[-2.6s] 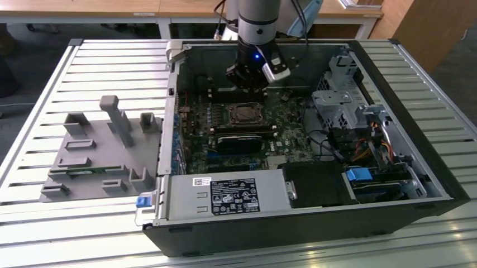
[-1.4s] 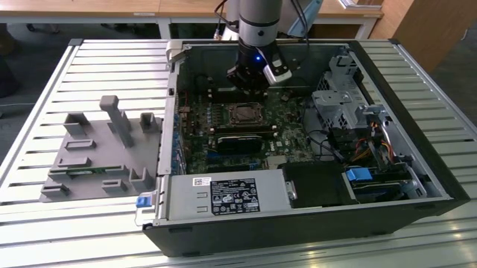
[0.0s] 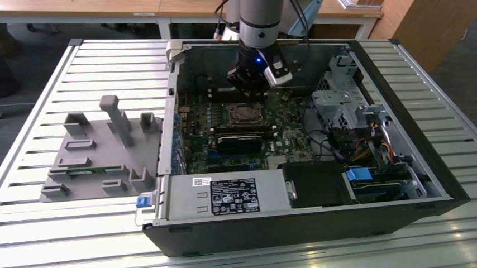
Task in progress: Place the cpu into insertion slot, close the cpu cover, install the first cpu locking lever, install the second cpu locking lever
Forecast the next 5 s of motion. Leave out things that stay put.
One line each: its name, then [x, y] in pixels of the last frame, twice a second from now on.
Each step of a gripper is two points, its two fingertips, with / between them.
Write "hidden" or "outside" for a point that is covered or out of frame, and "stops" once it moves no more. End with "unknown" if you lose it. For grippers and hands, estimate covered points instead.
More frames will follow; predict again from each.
gripper: [251, 103]/[250, 103] [251, 104]/[251, 104] [251, 103]/[251, 103] [252, 99]/[251, 99] [252, 99]/[252, 99] [253, 103]/[252, 103] [253, 105]/[253, 105] [253, 104]/[253, 104] [254, 108]/[254, 108] [254, 109]/[254, 109] [254, 112]/[254, 112]

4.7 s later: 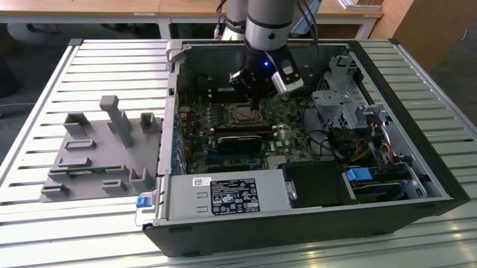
metal cpu locking lever: [257, 117] [257, 117] [256, 117] [253, 118] [250, 119] [249, 120] [247, 121] stops
gripper: [254, 110]/[254, 110] [255, 114]/[254, 114] [254, 116]/[253, 116] [249, 119]/[249, 119] [243, 119]/[243, 119] [239, 122]/[239, 122] [239, 121]/[238, 121] [238, 123]/[238, 123] [236, 124]/[236, 124] stops

